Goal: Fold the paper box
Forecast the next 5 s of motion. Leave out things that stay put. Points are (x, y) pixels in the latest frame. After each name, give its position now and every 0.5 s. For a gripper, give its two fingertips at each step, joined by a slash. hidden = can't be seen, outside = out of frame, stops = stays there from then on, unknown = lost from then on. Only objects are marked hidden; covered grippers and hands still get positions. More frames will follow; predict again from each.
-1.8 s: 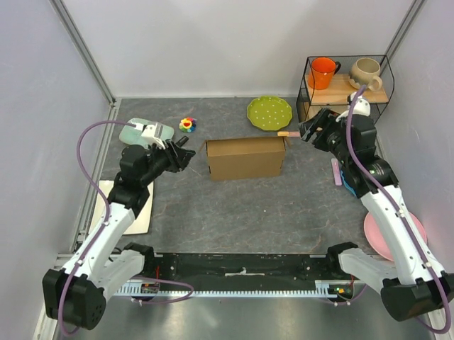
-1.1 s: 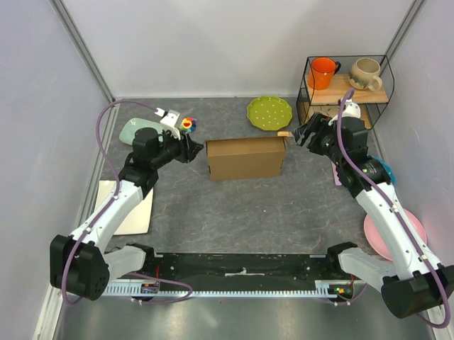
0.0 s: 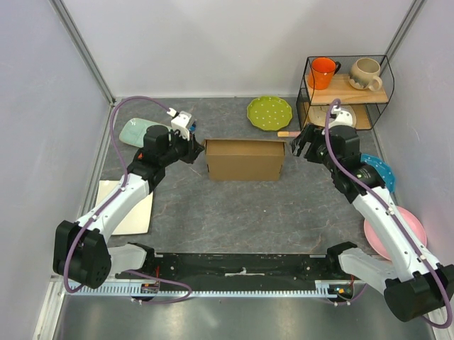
robot's left gripper: (202, 146)/(203, 146) (201, 143)/(203, 143) (202, 141)/(203, 141) (202, 140)/(203, 140) (202, 139)/(203, 140) (202, 140)/(204, 141) (198, 137)/(203, 139) stops
robot's right gripper: (292, 142)/(312, 146) (286, 151)/(303, 151) (286, 149)/(301, 149) (289, 142)/(294, 142) (289, 142)/(289, 142) (285, 142)/(285, 142) (283, 143)/(283, 143) (283, 144)/(283, 144) (283, 142)/(294, 143) (286, 150)/(295, 150) (286, 145)/(293, 146)

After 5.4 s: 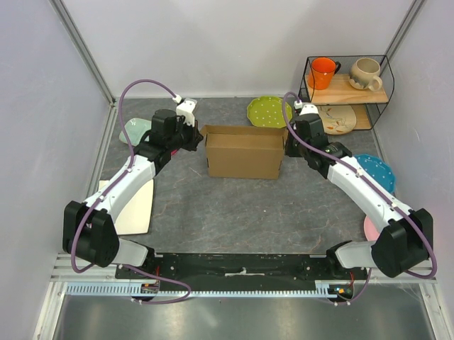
brown cardboard box: (245, 152) (243, 152) (245, 152) (246, 152) (246, 153) (246, 155) (245, 157) (246, 158) (250, 159) (252, 158) (255, 156)
robot's left gripper: (202, 137)/(202, 137) (202, 137)/(202, 137) (203, 137)/(203, 137) (203, 138)/(203, 138) (203, 137)/(203, 137) (202, 138)/(202, 138) (203, 141)/(203, 141) (201, 141)/(201, 141) (203, 142)/(203, 142) (206, 143)/(206, 143) (216, 142)/(216, 142)

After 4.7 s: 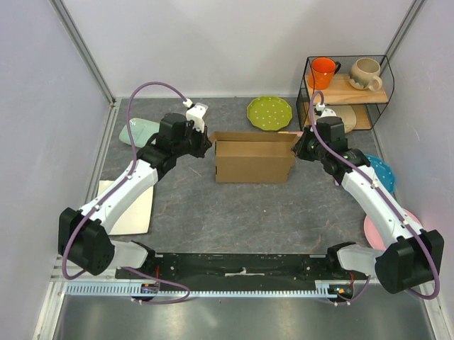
robot's left gripper: (211, 144)/(211, 144) (219, 143)/(219, 143) (222, 144)/(222, 144) (221, 143)/(221, 143) (221, 142)/(221, 142) (220, 142)/(220, 142) (221, 142)/(221, 142) (219, 144)/(220, 145) (215, 138)/(220, 139) (219, 138)/(219, 138) (223, 139)/(223, 139)
robot's right gripper: (294, 149)/(294, 149) (297, 148)/(297, 148) (297, 147)/(297, 147) stops

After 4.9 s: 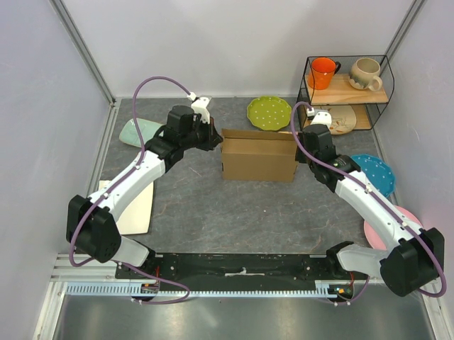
robot's left gripper: (222, 139)/(222, 139) (224, 142)/(224, 142) (218, 142)/(218, 142) (218, 144)/(218, 144) (222, 151)/(222, 151) (223, 149)/(223, 149) (223, 149)/(223, 149) (223, 148)/(223, 148) (223, 148)/(223, 148) (220, 149)/(224, 150) (216, 148)/(223, 150)
robot's right gripper: (301, 149)/(301, 149) (300, 149)/(300, 149) (300, 149)/(300, 149) (301, 150)/(301, 150) (300, 150)/(300, 150) (300, 152)/(305, 152) (301, 148)/(310, 149) (304, 141)/(307, 141) (304, 142)/(304, 142) (304, 150)/(304, 150) (304, 150)/(304, 150)

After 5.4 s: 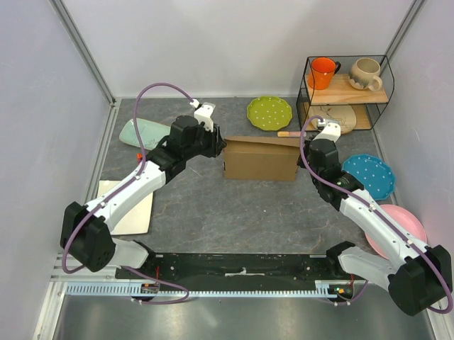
brown cardboard box: (261, 159) (261, 158) (262, 156) (262, 156) (261, 156) (261, 157) (260, 157) (261, 157) (261, 156) (260, 157) (255, 172)
robot's left gripper: (220, 142)/(226, 144) (225, 140)/(227, 141) (226, 143)/(226, 143) (226, 143)/(226, 143) (225, 143)/(227, 144) (216, 149)/(220, 150) (227, 125)/(229, 126) (228, 143)/(229, 143) (229, 143)/(229, 143) (227, 150)/(228, 150) (211, 183)/(215, 184)
robot's right gripper: (303, 150)/(303, 150) (303, 150)/(303, 150) (303, 150)/(303, 150) (302, 150)/(310, 152) (300, 139)/(301, 139) (298, 146)/(298, 146) (298, 146)/(298, 146) (298, 146)/(298, 146) (301, 146)/(301, 146) (299, 151)/(299, 151) (299, 185)/(305, 186)

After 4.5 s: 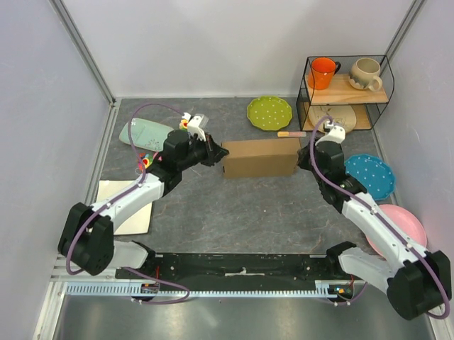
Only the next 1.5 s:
brown cardboard box: (260, 157) (255, 173) (253, 171) (251, 168)
robot's left gripper: (227, 151)/(227, 151) (210, 181)/(215, 182) (210, 179)/(216, 179) (196, 180)/(203, 180)
robot's right gripper: (299, 152)/(299, 152) (299, 184)/(306, 186) (288, 181)/(303, 187) (282, 164)/(295, 171)

